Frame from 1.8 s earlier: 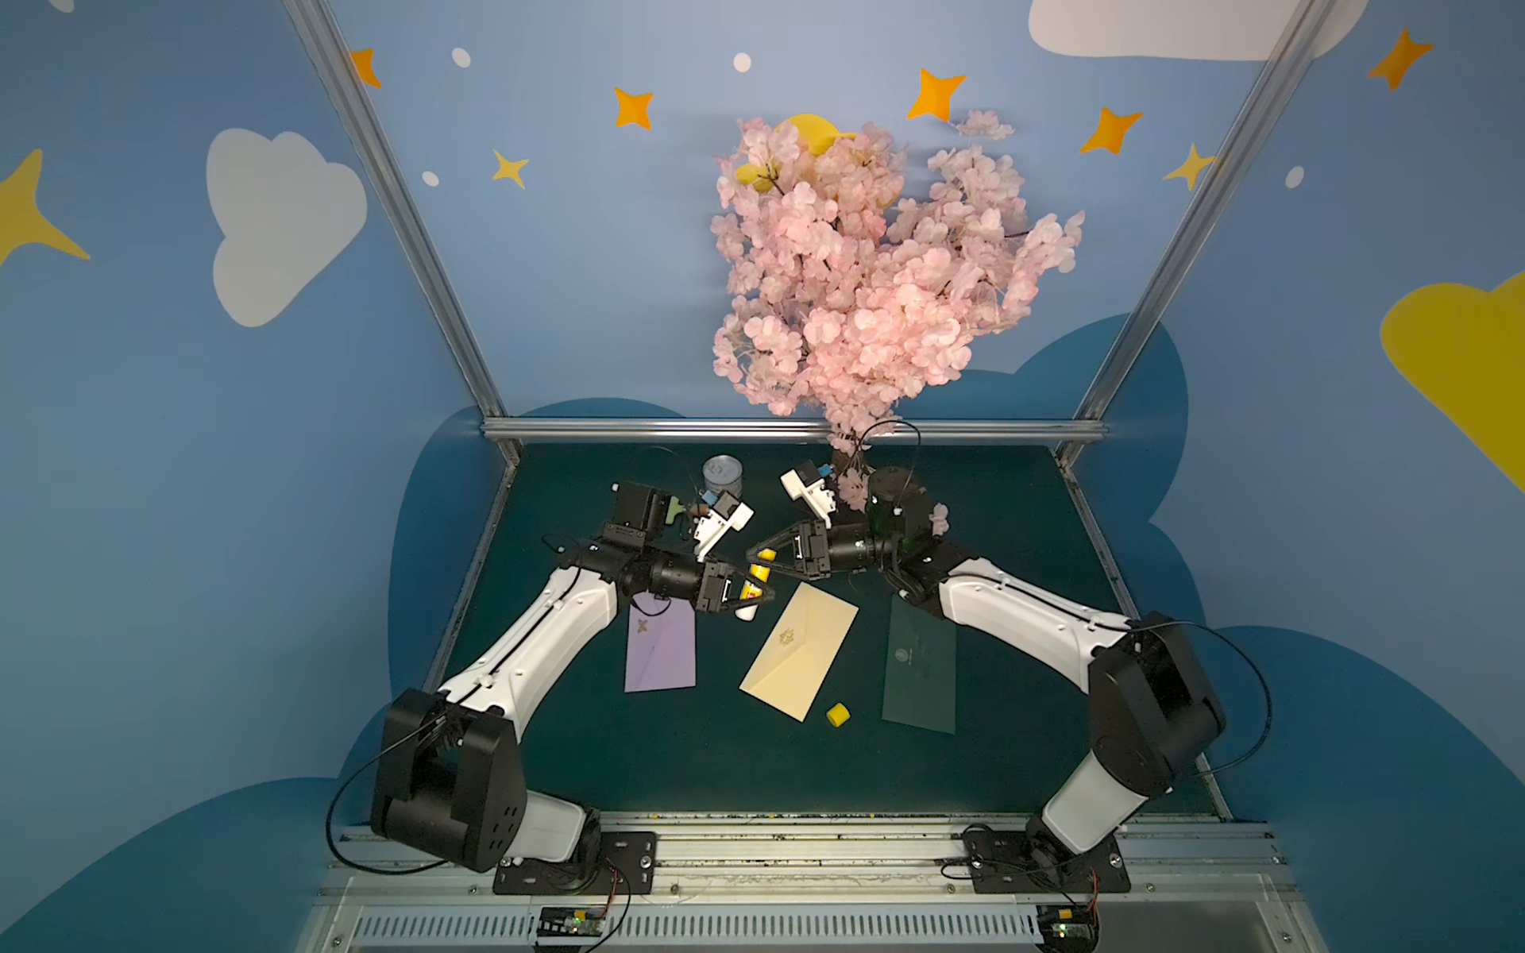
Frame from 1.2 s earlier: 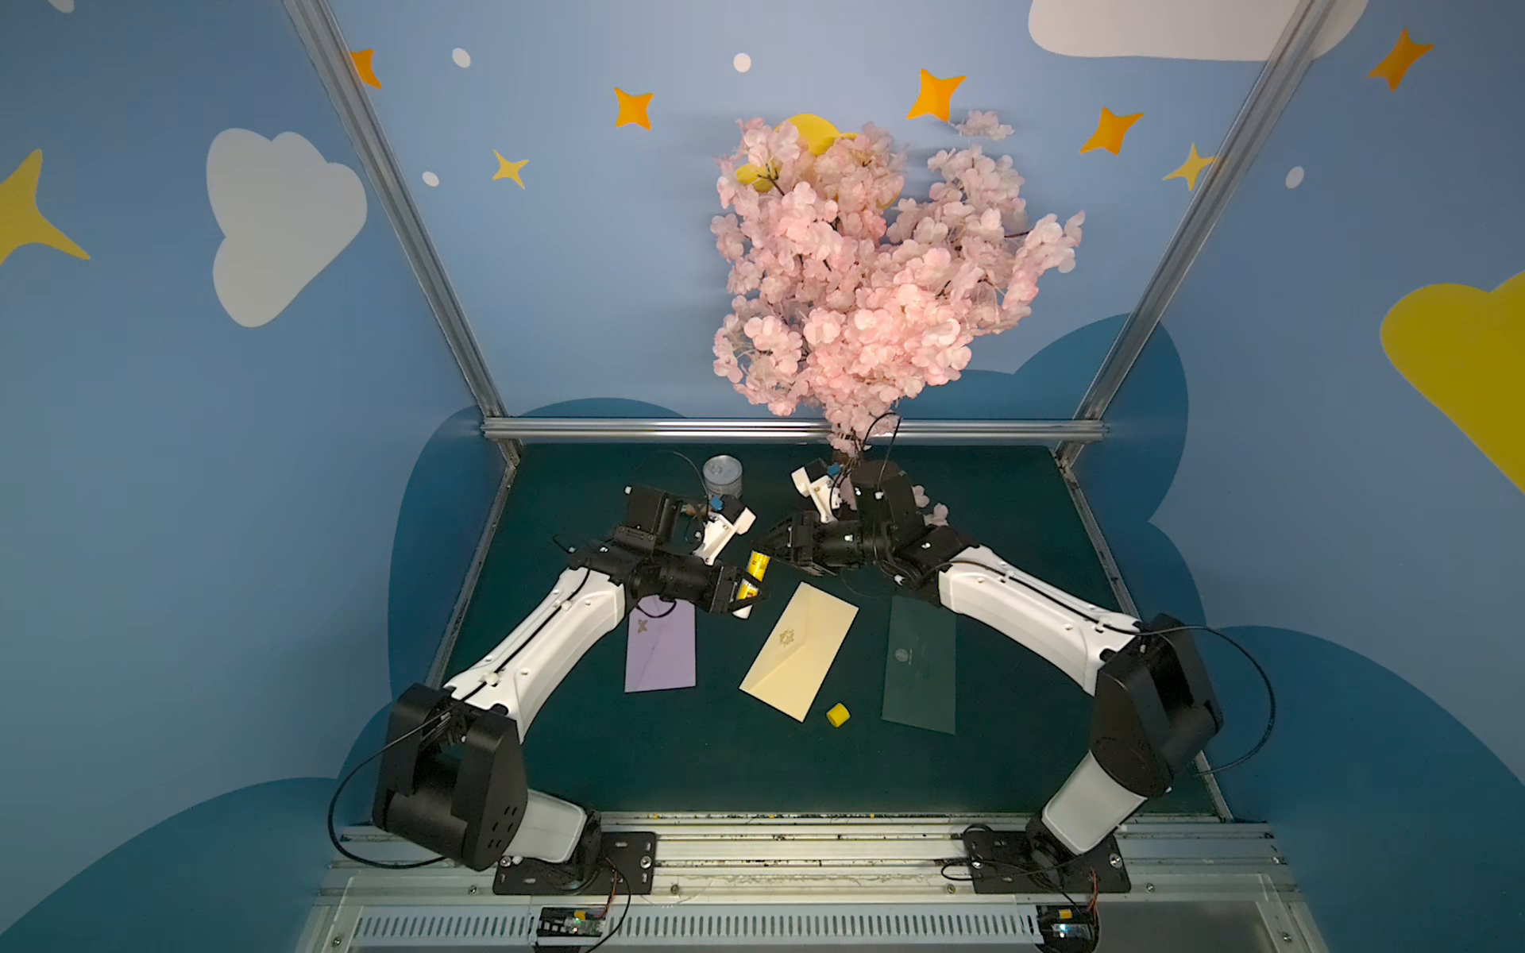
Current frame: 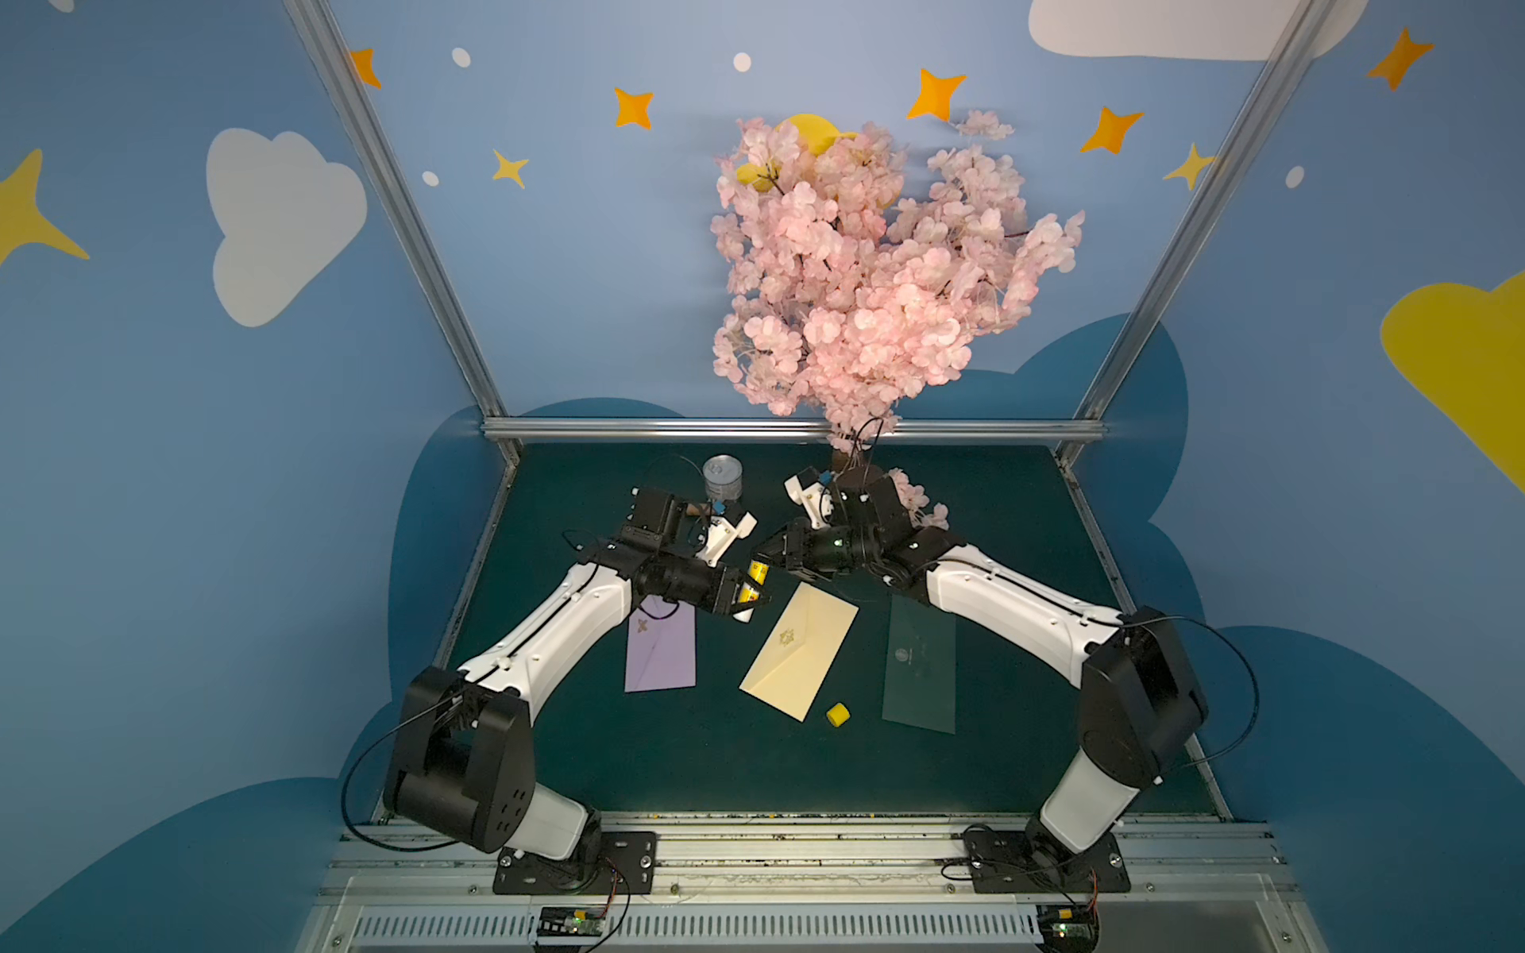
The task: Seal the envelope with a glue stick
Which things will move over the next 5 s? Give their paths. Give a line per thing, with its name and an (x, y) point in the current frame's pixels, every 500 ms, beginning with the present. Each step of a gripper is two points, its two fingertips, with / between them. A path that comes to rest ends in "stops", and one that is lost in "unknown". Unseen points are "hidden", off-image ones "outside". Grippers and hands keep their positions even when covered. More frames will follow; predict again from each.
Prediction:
yellow glue stick: (751, 588) (751, 586) (751, 579) (782, 568) (834, 565) (877, 643) (882, 672) (871, 676) (863, 685) (854, 688) (850, 683)
left gripper: (762, 598)/(755, 603) (765, 596)/(758, 600) (770, 588)/(762, 593) (771, 585)/(764, 593) (784, 619)/(772, 627) (808, 686)/(796, 691) (834, 720)/(827, 710) stops
right gripper: (753, 553)/(762, 562) (748, 548)/(758, 558) (739, 555)/(753, 560) (775, 549)/(785, 553) (832, 550)/(841, 555) (877, 622)/(886, 631) (879, 648)/(891, 658) (871, 654)/(883, 664) (866, 661)/(878, 670) (859, 664)/(871, 673) (851, 659)/(863, 669)

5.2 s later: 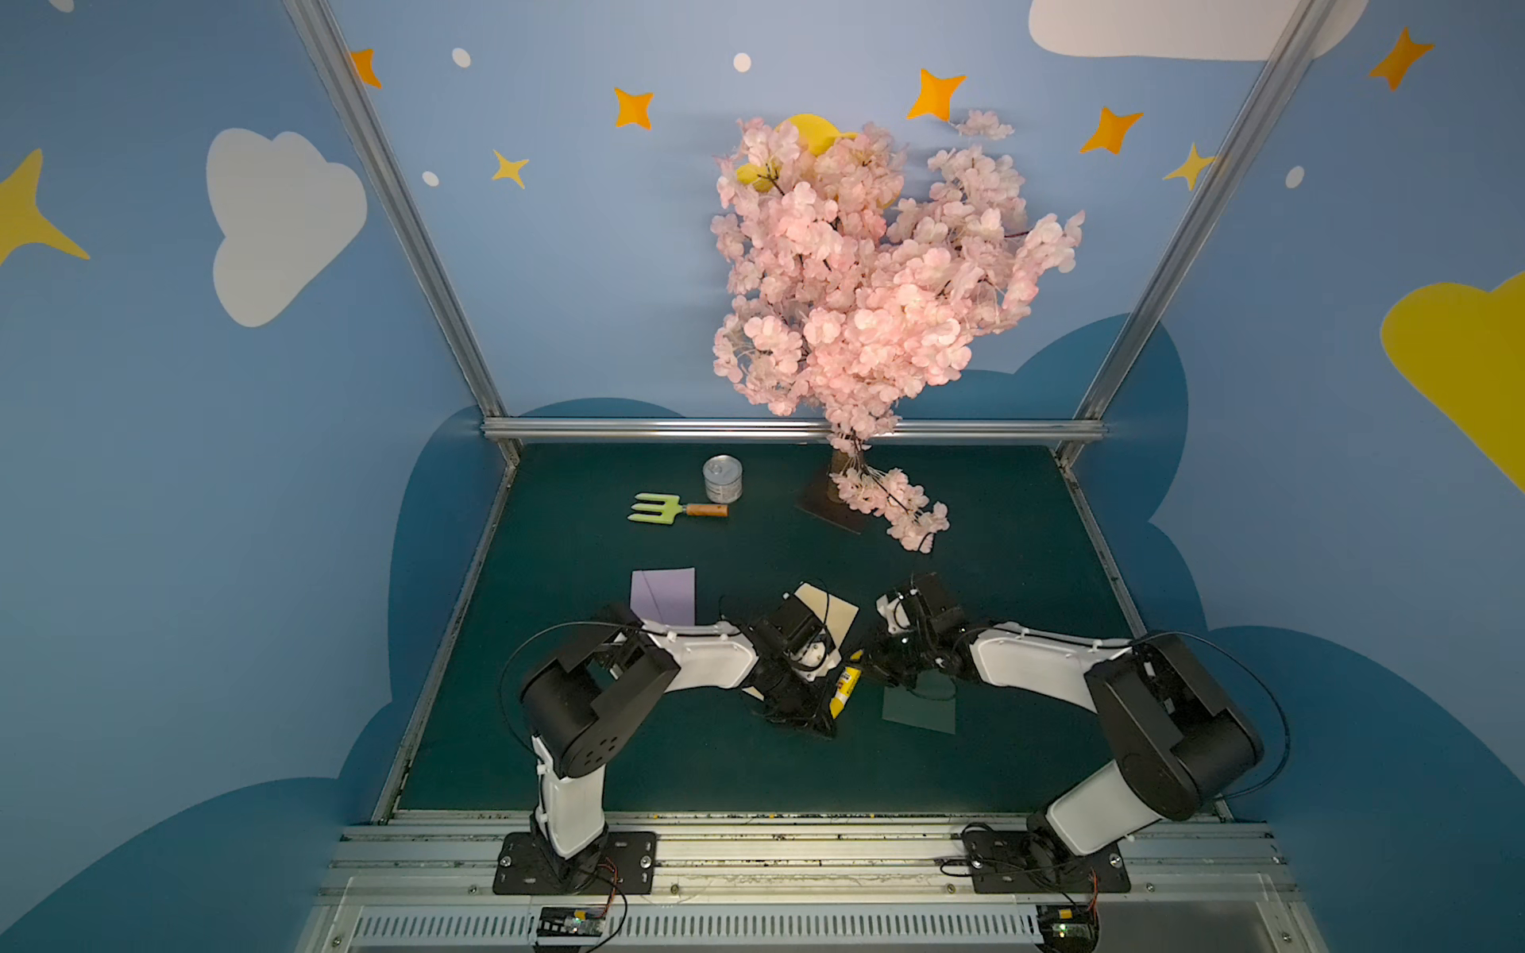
yellow glue stick: (848, 681) (851, 679) (849, 679) (845, 681) (841, 681) (838, 682) (837, 684) (836, 686) (835, 687) (830, 675) (824, 660)
left gripper: (836, 731)/(827, 715) (836, 734)/(827, 715) (839, 731)/(828, 713) (843, 730)/(831, 712) (842, 711)/(829, 703) (836, 707)/(824, 702) (828, 718)/(818, 710) (820, 729)/(813, 717) (822, 727)/(814, 713) (821, 716)/(811, 704) (820, 696)/(810, 684)
right gripper: (848, 658)/(860, 667) (851, 653)/(863, 662) (849, 654)/(861, 664) (845, 657)/(857, 666) (841, 658)/(852, 667) (838, 658)/(850, 668) (837, 659)/(849, 669) (836, 660)/(848, 669) (834, 661)/(847, 670) (823, 652)/(839, 662) (818, 641)/(832, 651)

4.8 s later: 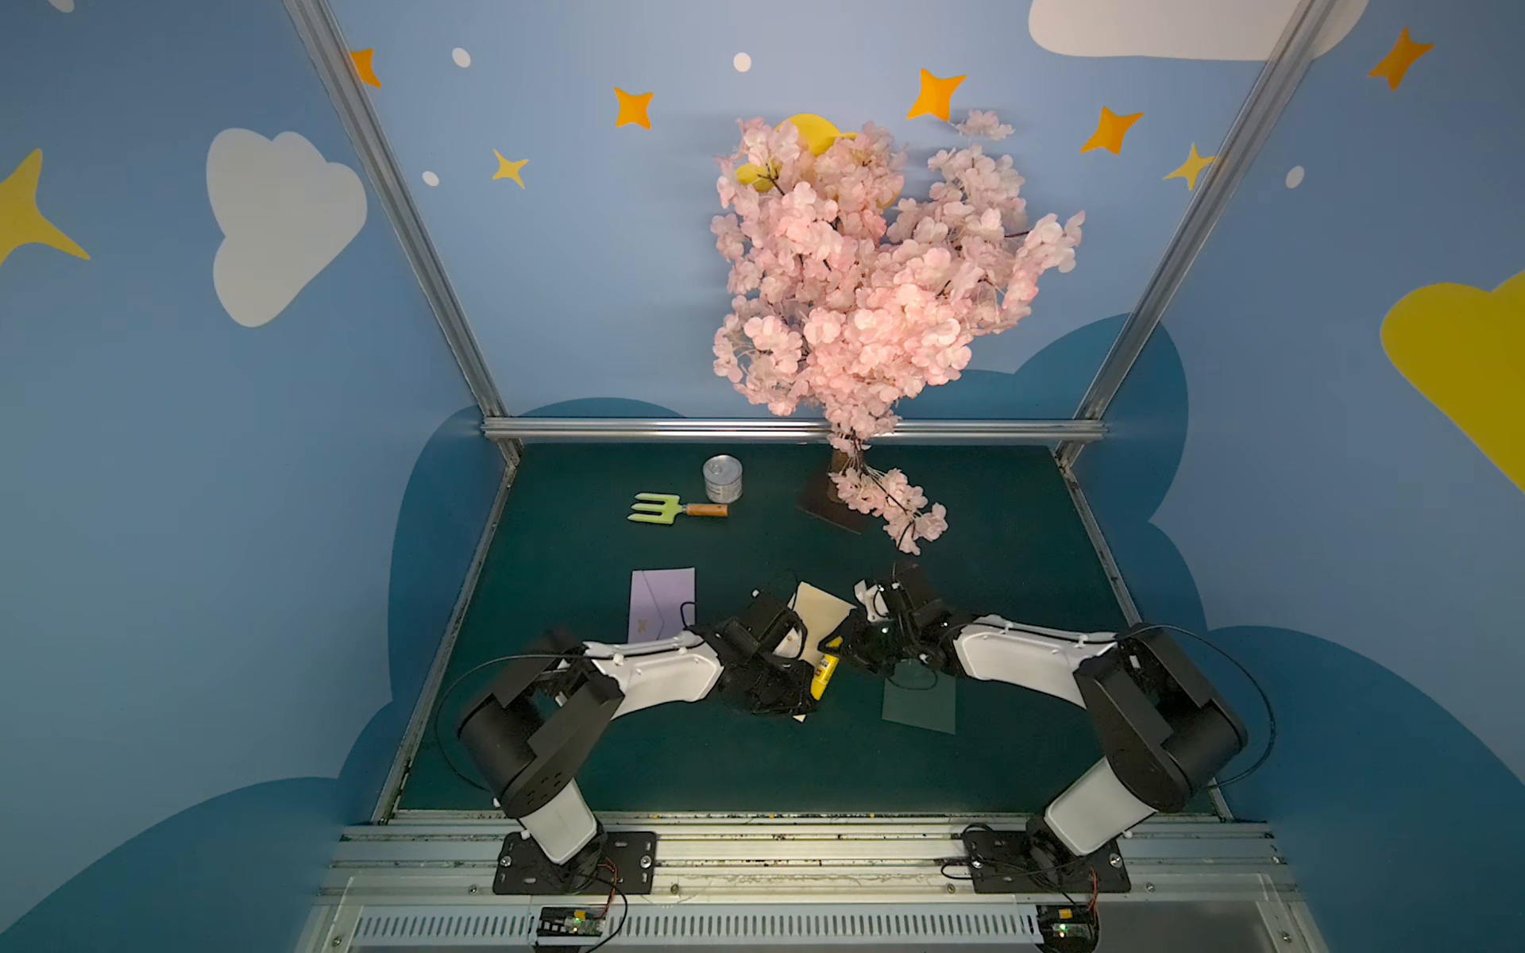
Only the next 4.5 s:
yellow glue stick: (827, 665) (820, 653) (829, 660) (848, 664) (861, 675) (867, 689) hidden hidden hidden hidden
small yellow cap: (815, 691) hidden hidden (834, 678) (858, 691) (867, 703) hidden hidden hidden hidden
left gripper: (817, 705)/(808, 693) (824, 681)/(813, 669) (839, 681)/(824, 667) (817, 678)/(803, 675) (778, 682)/(769, 688) (776, 687)/(767, 692) stops
right gripper: (820, 643)/(834, 653) (815, 639)/(829, 648) (829, 646)/(841, 655) (843, 657)/(858, 664) (849, 676)/(869, 679) (853, 700)/(876, 700) (853, 712)/(874, 715) stops

